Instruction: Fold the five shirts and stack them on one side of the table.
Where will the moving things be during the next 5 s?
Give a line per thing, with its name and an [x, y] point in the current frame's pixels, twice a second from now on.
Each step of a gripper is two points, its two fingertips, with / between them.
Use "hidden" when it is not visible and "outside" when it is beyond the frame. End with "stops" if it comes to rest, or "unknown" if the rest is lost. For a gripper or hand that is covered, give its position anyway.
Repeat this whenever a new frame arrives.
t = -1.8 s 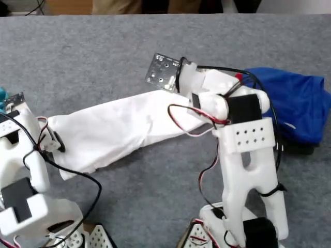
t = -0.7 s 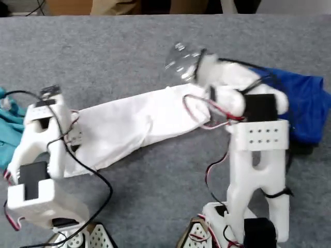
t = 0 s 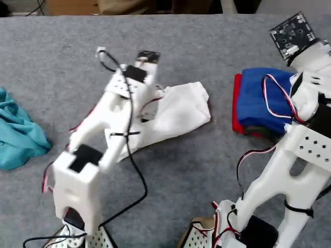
white shirt: [156, 118] [163, 112] [168, 112] [169, 112] [170, 112] [171, 112] [172, 111] [172, 110] [172, 110] stops
left gripper: [148, 118]/[152, 117] [180, 106]/[184, 105] [197, 103]/[200, 103] [201, 103]/[205, 103] [197, 95]/[206, 95] [146, 82]/[155, 82] [134, 91]/[140, 90] [134, 100]/[139, 98] stops
right gripper: [297, 83]/[302, 80] [297, 83]/[302, 80] [296, 83]/[301, 80] [296, 83]/[301, 80] [296, 83]/[301, 80] [224, 102]/[230, 99] [207, 116]/[212, 113] [201, 110]/[206, 107] [189, 84]/[195, 81] [196, 75]/[202, 72] [202, 66]/[208, 63]

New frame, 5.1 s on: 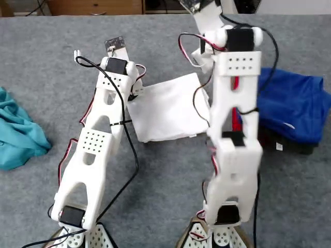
white shirt: [170, 109] [170, 109] [170, 109] [170, 109] [169, 107] [168, 107] [168, 107] [168, 107] [168, 107] [178, 93] [220, 74]
left gripper: [132, 100]/[137, 98] [132, 100]/[137, 98] [132, 100]/[137, 98] [132, 100]/[137, 98] [131, 100]/[136, 98] [129, 99]/[134, 97] [128, 99]/[136, 97] [127, 99]/[138, 96] [131, 98]/[140, 96] [144, 86]/[147, 84] [180, 64]/[183, 63]
right gripper: [203, 64]/[209, 61] [196, 95]/[206, 93] [189, 127]/[203, 125] [184, 113]/[199, 112] [185, 112]/[191, 111] [186, 111]/[192, 110] [186, 111]/[192, 110] [187, 111]/[192, 110] [187, 111]/[192, 110] [197, 102]/[202, 101] [239, 88]/[245, 89]

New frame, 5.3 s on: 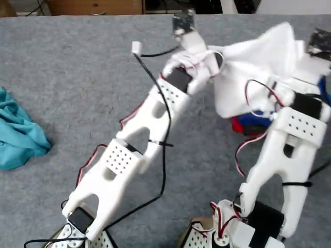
white shirt: [263, 75] [279, 83] [277, 85] [275, 89] [272, 92] [269, 95] stops
teal shirt: [12, 134] [12, 134] [12, 134] [12, 134] [12, 134] [12, 134] [31, 133] [49, 132] [93, 146] [119, 160] [119, 163]
left gripper: [220, 58]/[223, 56] [242, 67]/[245, 65] [241, 68]/[243, 66] [169, 61]/[174, 58] [97, 54]/[105, 51] [25, 48]/[36, 44] [42, 71]/[52, 70] [59, 95]/[67, 96] [100, 152]/[106, 151] [98, 167]/[108, 163] [58, 153]/[71, 148]
right gripper: [281, 87]/[286, 88] [295, 95]/[300, 97] [294, 98]/[306, 102] [279, 102]/[290, 105] [263, 107]/[275, 109] [247, 112]/[259, 113] [236, 114]/[248, 113] [225, 116]/[237, 114] [218, 114]/[231, 111] [179, 105]/[191, 101] [131, 109]/[144, 102]

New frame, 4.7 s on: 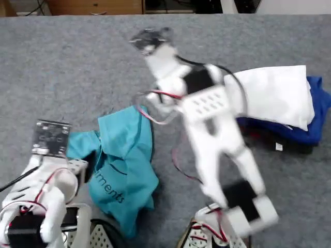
teal shirt: [119, 163] [119, 163] [122, 161] [134, 149] [146, 137] [156, 128] stops
left gripper: [82, 156]/[95, 152] [42, 151]/[55, 145] [42, 151]/[55, 145] [67, 154]/[80, 153] [92, 157]/[105, 160] [117, 163]/[131, 170] [134, 178]/[146, 183] [137, 181]/[149, 184] [139, 177]/[147, 178] [137, 182]/[149, 185] [143, 189]/[149, 190]
right gripper: [153, 101]/[165, 95] [117, 114]/[129, 107] [134, 105]/[139, 102] [157, 96]/[161, 94] [179, 88]/[184, 86] [197, 80]/[202, 79] stops

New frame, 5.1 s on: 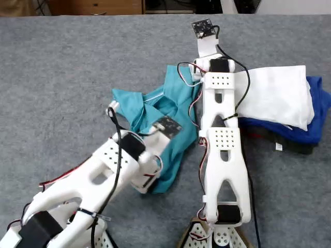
teal shirt: [156, 128] [156, 128] [156, 128] [154, 125] [152, 116] [146, 130] [143, 139] stops
left gripper: [144, 191]/[148, 191] [146, 184]/[150, 185] [144, 171]/[147, 172] [127, 134]/[130, 134] [96, 94]/[100, 95] [73, 133]/[77, 134] [66, 163]/[70, 164] [67, 172]/[71, 173] stops
right gripper: [197, 80]/[202, 79] [197, 80]/[202, 79] [198, 79]/[202, 78] [202, 69]/[206, 67] [217, 41]/[222, 40] [211, 91]/[216, 91] [209, 123]/[216, 121] [211, 117]/[221, 114] [208, 109]/[219, 106] [200, 112]/[211, 110] [197, 113]/[206, 111]

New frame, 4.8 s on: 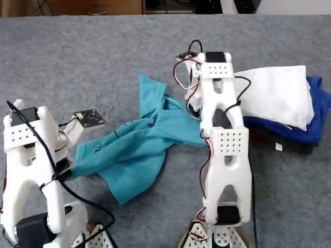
teal shirt: [143, 141] [143, 141] [143, 141] [144, 138] [143, 116] [144, 81] [175, 113] [183, 151] [189, 143] [180, 135] [152, 116]
left gripper: [68, 173]/[71, 174] [68, 173]/[71, 174] [68, 173]/[71, 174] [68, 158]/[71, 160] [58, 105]/[63, 106] [25, 68]/[30, 71] [0, 97]/[1, 100] [0, 148]/[8, 148] [3, 165]/[18, 169] [11, 152]/[24, 155] [24, 106]/[34, 107]
right gripper: [195, 113]/[207, 112] [200, 112]/[205, 111] [198, 113]/[203, 112] [199, 101]/[204, 100] [211, 50]/[218, 49] [256, 1]/[266, 2] [329, 16]/[330, 19] [330, 59]/[330, 62] [326, 52]/[329, 54] [299, 15]/[318, 16] [226, 5]/[240, 3]

